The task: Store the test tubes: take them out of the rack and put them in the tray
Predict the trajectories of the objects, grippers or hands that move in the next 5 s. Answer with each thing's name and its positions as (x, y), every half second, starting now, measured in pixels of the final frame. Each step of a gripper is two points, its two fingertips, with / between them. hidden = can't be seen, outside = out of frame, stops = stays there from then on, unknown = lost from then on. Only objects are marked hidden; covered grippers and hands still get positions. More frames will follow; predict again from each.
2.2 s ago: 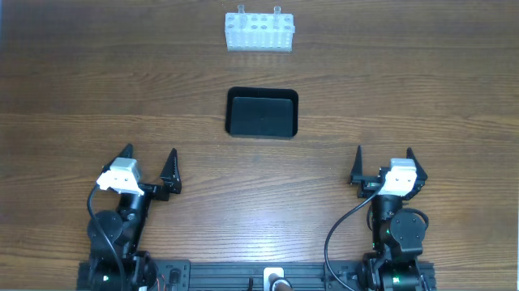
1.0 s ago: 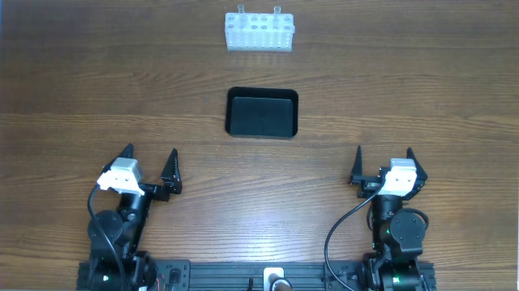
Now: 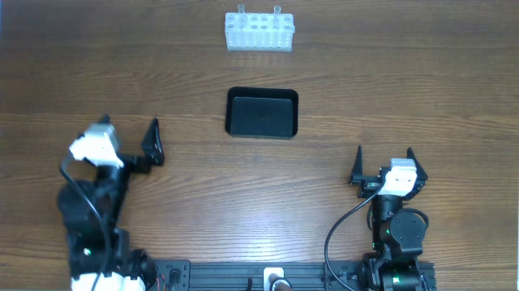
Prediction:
robot's left gripper: (110, 115)/(155, 118) (125, 59)/(168, 64) (173, 18)/(216, 27) outside/(249, 6) (221, 1)/(258, 11) (220, 8)/(257, 15) (222, 12)/(258, 15) (228, 15)/(264, 17) (229, 15)/(261, 16) (236, 16)/(262, 17) (241, 16)/(255, 17)

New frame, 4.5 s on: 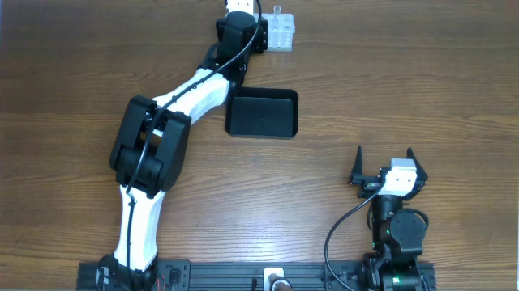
robot's left gripper: (236, 16)/(262, 17) (241, 16)/(255, 17) (242, 17)/(252, 17) (241, 14)/(251, 14) (242, 16)/(250, 16) (244, 16)/(248, 16) (243, 16)/(247, 16) outside (218, 2)/(223, 2) (229, 59)/(233, 58) (234, 81)/(238, 80)

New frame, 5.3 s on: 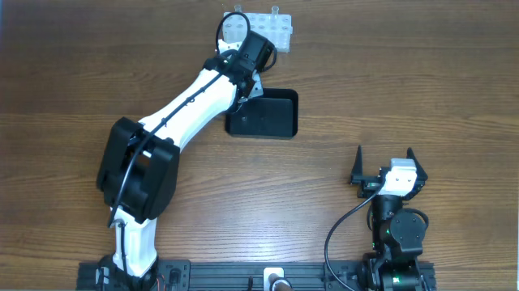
robot's left gripper: (238, 86)/(241, 85) (238, 88)/(241, 87) (235, 89)/(244, 87) (231, 69)/(241, 66) (214, 14)/(232, 4) (226, 2)/outside (229, 6)/(250, 2) (232, 5)/(245, 2) (238, 4)/(242, 3) outside outside

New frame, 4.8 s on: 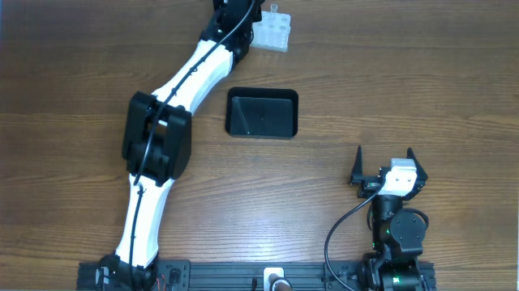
clear test tube: hidden hidden hidden (246, 97) (245, 106) (244, 108) (244, 110) (245, 111) (246, 112) (258, 114) (278, 113)
robot's left gripper: outside outside (237, 48)/(241, 46) (240, 75)/(244, 74) (241, 81)/(245, 81) (241, 85)/(245, 84) (241, 85)/(245, 84) (242, 86)/(246, 85) (243, 89)/(247, 88) (237, 90)/(253, 87) (217, 51)/(261, 47)

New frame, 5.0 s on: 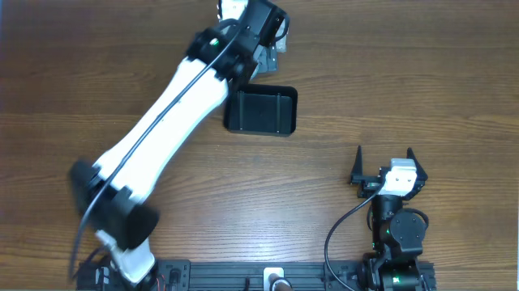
clear test tube: (278, 113) (287, 114) (289, 114) (289, 114) (289, 114) (289, 114) (289, 114) (289, 114) hidden hidden hidden
robot's left gripper: (217, 51)/(261, 47) outside (56, 110)/(121, 109) (99, 137)/(150, 138) stops
robot's right gripper: (362, 147)/(408, 149) (362, 147)/(408, 149) (362, 147)/(408, 149) (362, 147)/(408, 149) (362, 147)/(408, 149) (361, 147)/(407, 149) (367, 116)/(417, 117) (298, 60)/(340, 47) (239, 37)/(279, 26) (243, 12)/(283, 12) (250, 16)/(288, 18)

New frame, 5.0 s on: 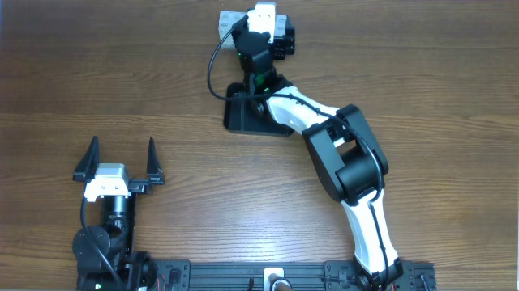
robot's right gripper: (250, 16)/(288, 18) (264, 11)/(301, 15) (260, 11)/(296, 15) (260, 7)/(295, 11) (264, 11)/(295, 14) (268, 13)/(291, 15) (271, 14)/(288, 15) (272, 14)/(284, 15) (273, 14)/(280, 15) (270, 14)/(275, 14) (261, 7)/(263, 7)

